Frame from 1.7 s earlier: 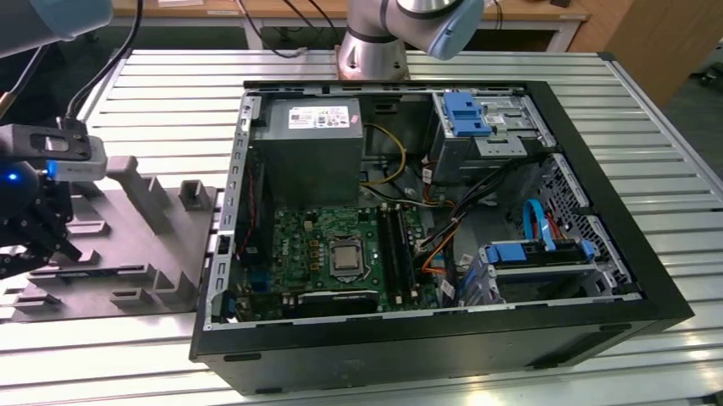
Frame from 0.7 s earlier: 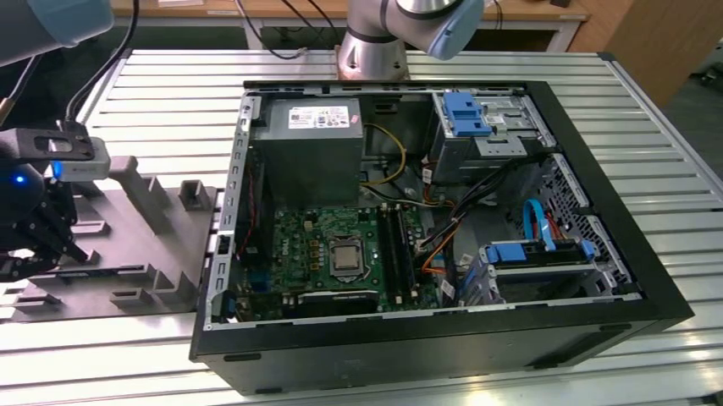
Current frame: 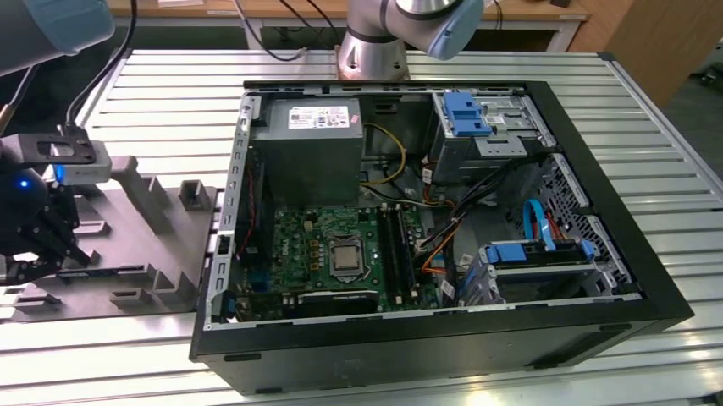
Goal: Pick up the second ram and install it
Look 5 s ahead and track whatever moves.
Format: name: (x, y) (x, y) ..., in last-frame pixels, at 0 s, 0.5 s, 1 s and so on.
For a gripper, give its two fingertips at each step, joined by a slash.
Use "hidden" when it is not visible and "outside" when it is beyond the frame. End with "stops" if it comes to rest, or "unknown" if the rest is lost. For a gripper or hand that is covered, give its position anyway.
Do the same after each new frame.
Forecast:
gripper: (84, 271)/(84, 271) (85, 271)/(85, 271) (85, 272)/(85, 272) (86, 273)/(86, 273) (86, 275)/(86, 275) (86, 275)/(86, 275) (89, 269)/(84, 281) (90, 265)/(83, 285) (91, 267)/(84, 286) stops

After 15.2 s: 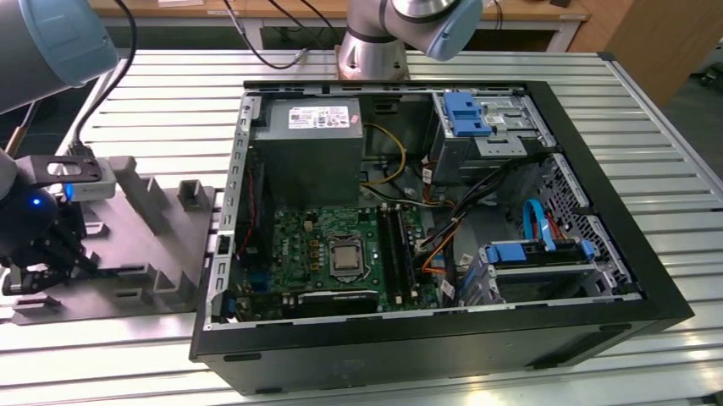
RAM stick: (90, 274) (90, 274) (90, 274) (89, 273) (88, 272) (86, 270) (82, 266) (77, 261) (69, 254) (61, 246) (52, 237)
gripper: (92, 278)/(92, 279) (92, 278)/(92, 279) (92, 277)/(91, 278) (92, 277)/(91, 278) (92, 277)/(91, 278) (88, 274)/(88, 275) (83, 270)/(82, 271) (76, 265)/(76, 266) (68, 259)/(68, 260) (59, 252)/(59, 253) (48, 243)/(48, 244)

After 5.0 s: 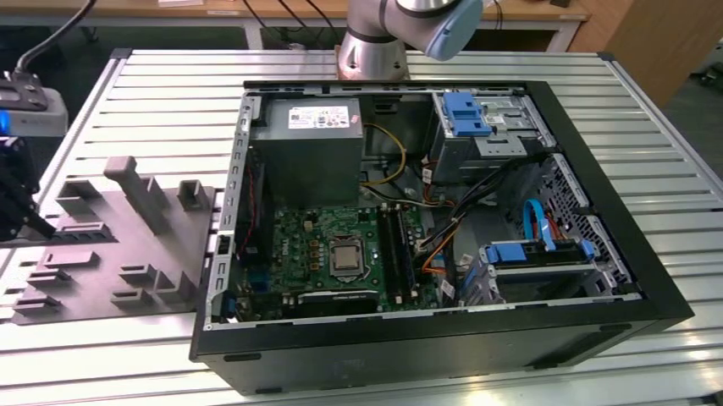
RAM stick: (52, 237) (39, 226) (26, 214) (13, 203) (6, 188) (0, 171) (0, 159) (0, 149) (0, 149) (4, 149) (9, 149)
gripper: (48, 243)/(48, 244) (35, 233)/(34, 234) (20, 221)/(19, 222) (4, 209)/(3, 210) outside outside outside outside outside outside outside

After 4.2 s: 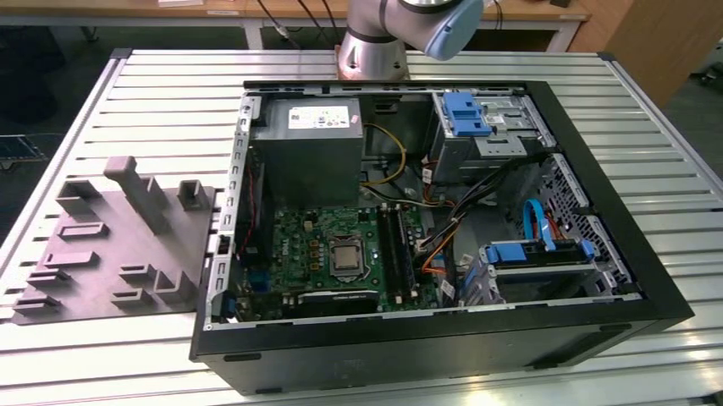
RAM stick: (0, 149) (6, 149) (12, 149) (18, 149) (24, 149) (41, 149) (60, 149) (79, 149) (97, 149) (118, 149) (143, 148)
gripper: outside outside outside outside (15, 155)/(15, 156) (36, 155)/(35, 156) (56, 155)/(56, 156) (77, 155)/(77, 156) (98, 154)/(97, 156) (121, 154)/(120, 156) (145, 154)/(144, 155)

